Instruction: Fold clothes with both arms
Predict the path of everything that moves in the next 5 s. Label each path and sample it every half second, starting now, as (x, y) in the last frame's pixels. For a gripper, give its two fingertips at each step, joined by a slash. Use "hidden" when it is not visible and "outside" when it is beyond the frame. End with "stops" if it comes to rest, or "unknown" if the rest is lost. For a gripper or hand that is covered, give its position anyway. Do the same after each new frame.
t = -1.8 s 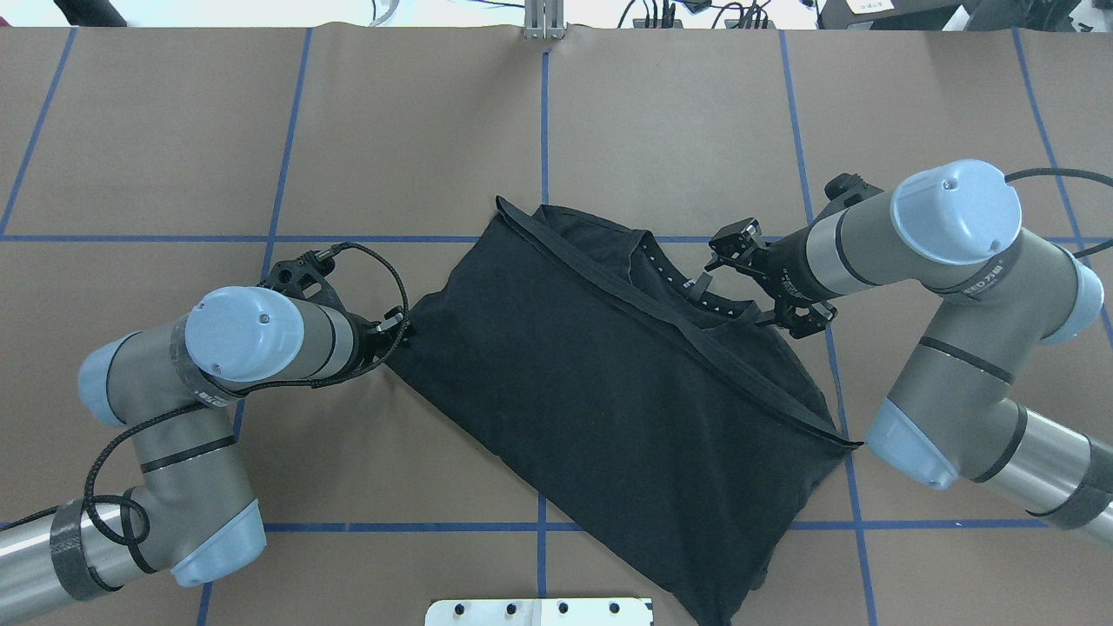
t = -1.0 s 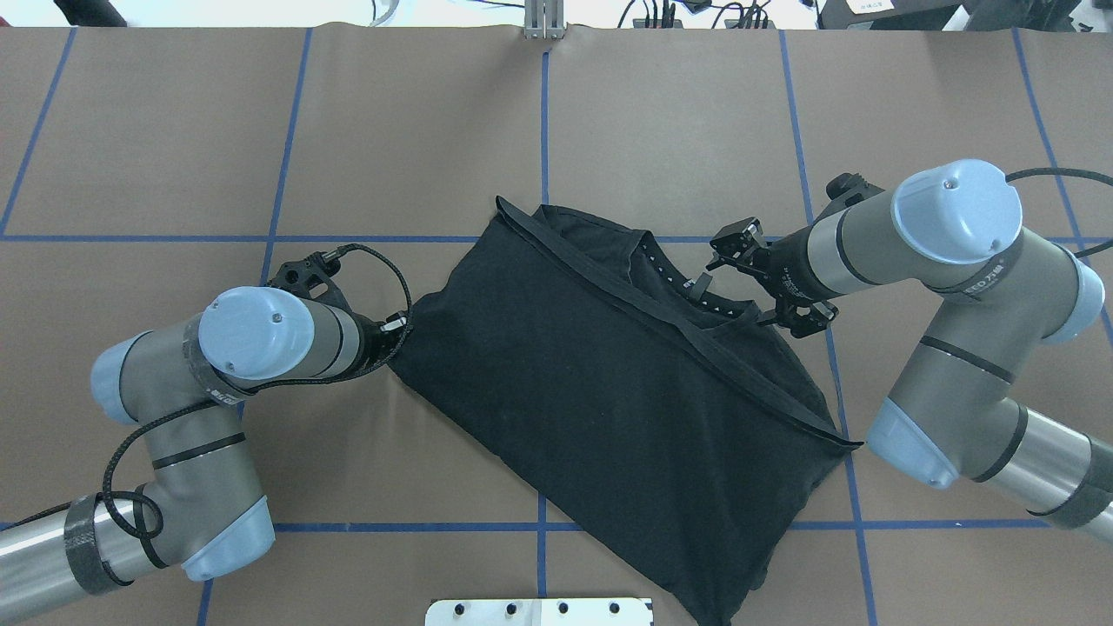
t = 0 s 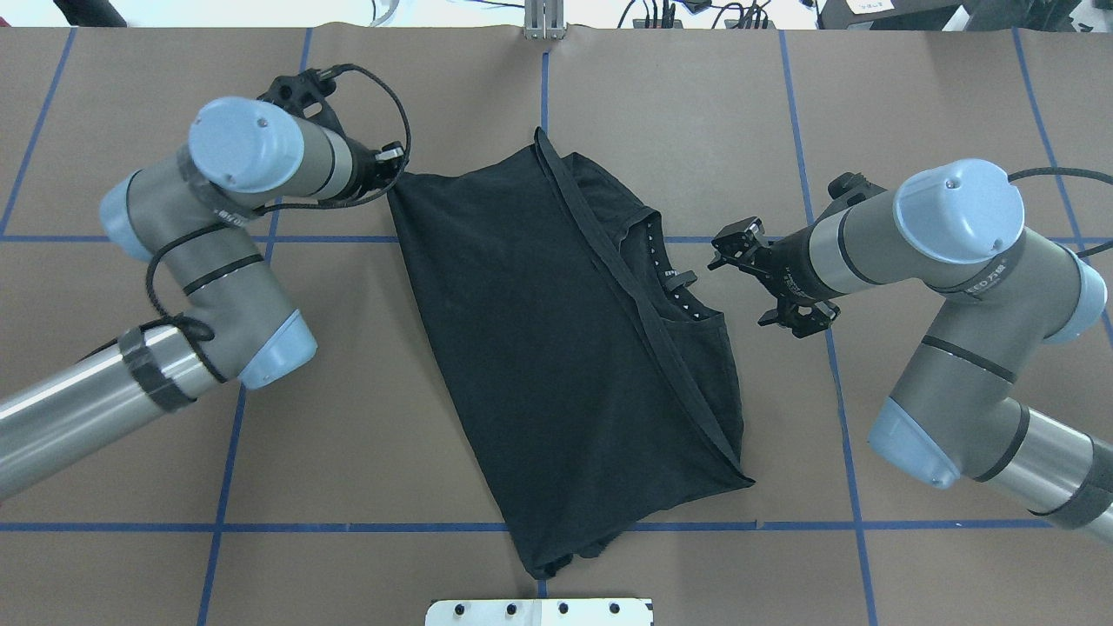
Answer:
black T-shirt: (570, 341) (543, 291) (538, 285) stops
robot's left gripper: (383, 197)/(383, 197) (429, 101)/(430, 101) (422, 78)/(432, 74) (350, 102)/(401, 85) (315, 129)/(369, 110) (290, 154)/(344, 136) (283, 162)/(337, 143) stops
robot's right gripper: (714, 267)/(760, 317) (714, 267)/(760, 317) (694, 278)/(741, 327) (625, 348)/(680, 389) (600, 442)/(645, 446) (609, 466)/(646, 452) (627, 466)/(656, 448) (626, 460)/(654, 442) (612, 454)/(637, 437) (626, 435)/(629, 434) (644, 419)/(645, 418)

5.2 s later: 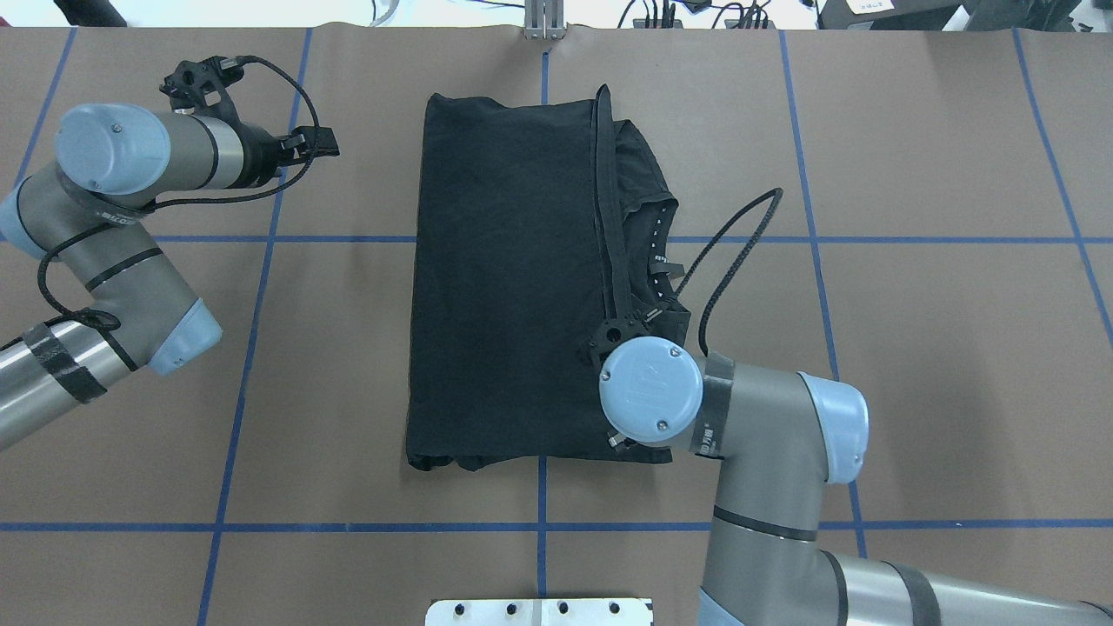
black T-shirt: (539, 283) (560, 307) (565, 317) stops
robot's right gripper: (667, 433)/(667, 433) (694, 474)/(694, 474) (687, 457)/(696, 455) (648, 451)/(709, 463) (640, 428)/(690, 470) (644, 424)/(682, 465) (651, 422)/(691, 465) (660, 427)/(700, 470) (660, 431)/(696, 469) (674, 449)/(677, 452) (672, 447)/(674, 449)

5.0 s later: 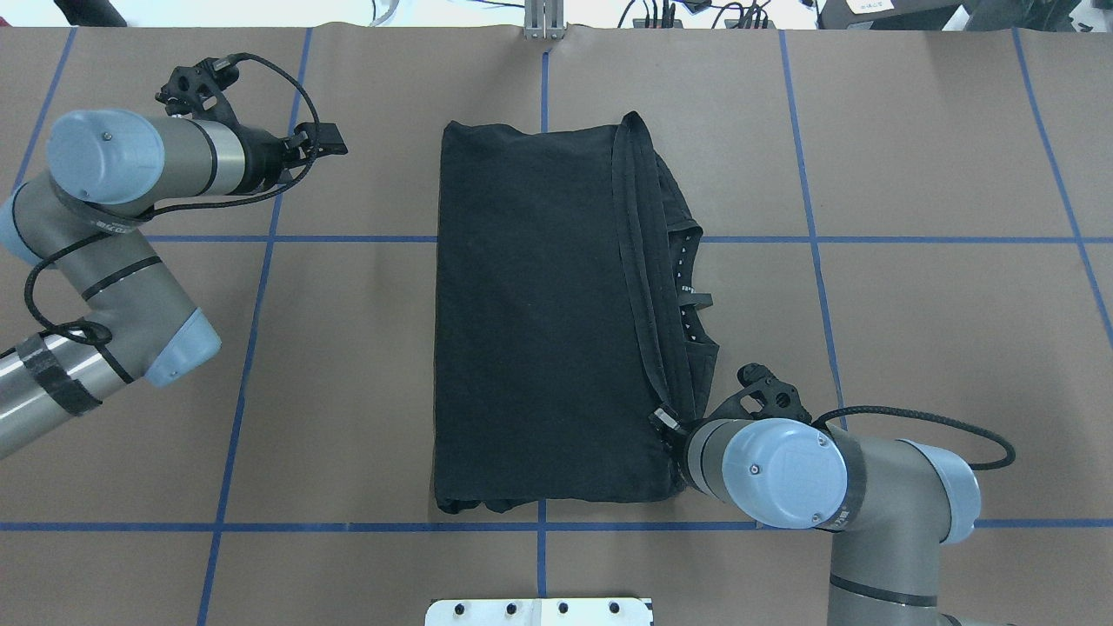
robot's left gripper: (292, 172)/(343, 147) (347, 273)/(389, 236) (396, 402)/(434, 358) (414, 469)/(452, 425) (420, 506)/(458, 465) (425, 511)/(459, 475) (430, 516)/(460, 484) (434, 515)/(459, 488) (446, 506)/(452, 499) (454, 504)/(455, 503) (465, 511)/(465, 510)

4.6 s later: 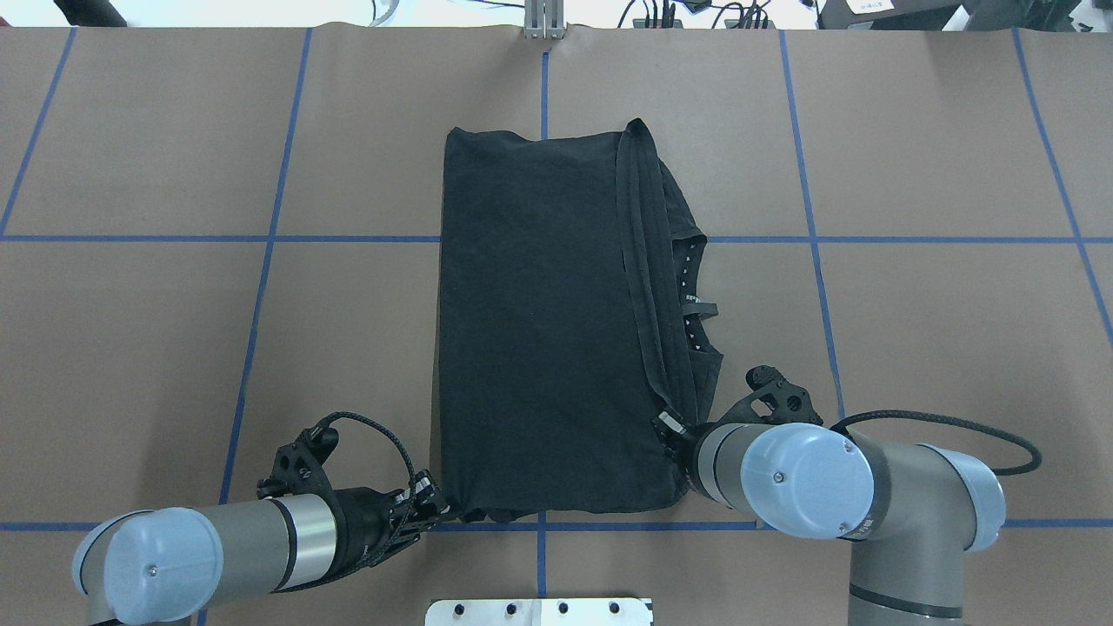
black T-shirt: (569, 323) (569, 332) (569, 339) (571, 288) (572, 267) (568, 257) stops
robot's left gripper: (457, 506)/(458, 505) (462, 510)/(462, 509) (445, 431)/(446, 430) (437, 296)/(438, 294) (433, 224)/(433, 222) (432, 157)/(434, 155) (382, 111)/(415, 69) (346, 114)/(387, 76) (261, 137)/(308, 114) (226, 145)/(275, 126) (222, 148)/(271, 129)
robot's right gripper: (673, 451)/(675, 453) (686, 458)/(688, 460) (695, 392)/(697, 394) (680, 301)/(682, 303) (673, 248)/(675, 250) (646, 165)/(653, 172) (639, 90)/(681, 128) (633, 117)/(680, 161) (578, 248)/(590, 256) (548, 255)/(548, 255) (550, 201)/(550, 201)

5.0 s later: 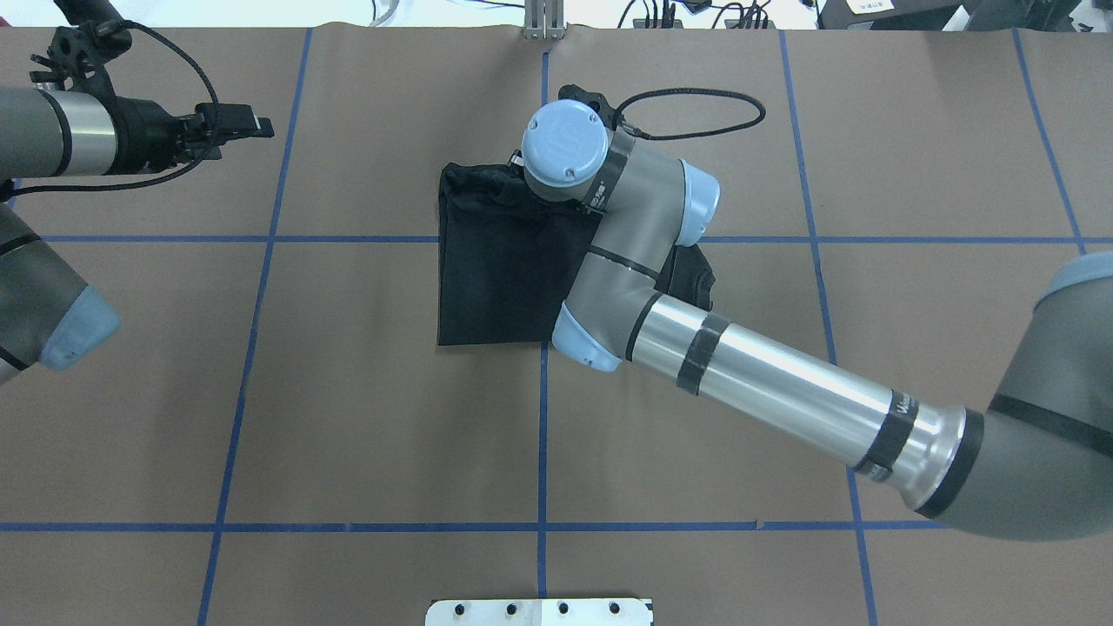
robot's right gripper: (551, 192)/(551, 192) (546, 118)/(546, 118) (581, 151)/(581, 151) (598, 228)/(598, 228) (601, 198)/(601, 198) (630, 138)/(630, 138) (599, 145)/(599, 145) (567, 227)/(567, 227) (545, 224)/(545, 224) (532, 208)/(532, 208) (514, 151)/(514, 151)

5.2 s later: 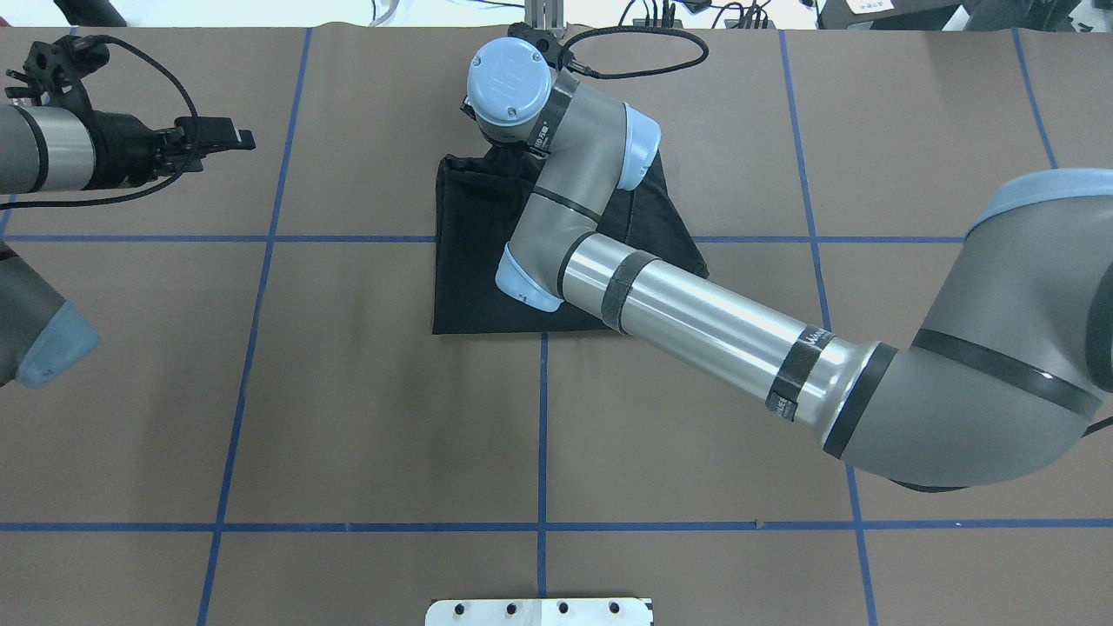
robot's left gripper: (203, 160)/(253, 141) (198, 165)/(247, 145) (193, 166)/(243, 150) (133, 160)/(187, 158) outside/(47, 160) outside outside outside outside outside outside
robot's right gripper: (507, 136)/(507, 136) (485, 113)/(485, 113) (522, 150)/(522, 150) (667, 170)/(692, 182) (888, 167)/(933, 180) outside outside outside outside outside outside

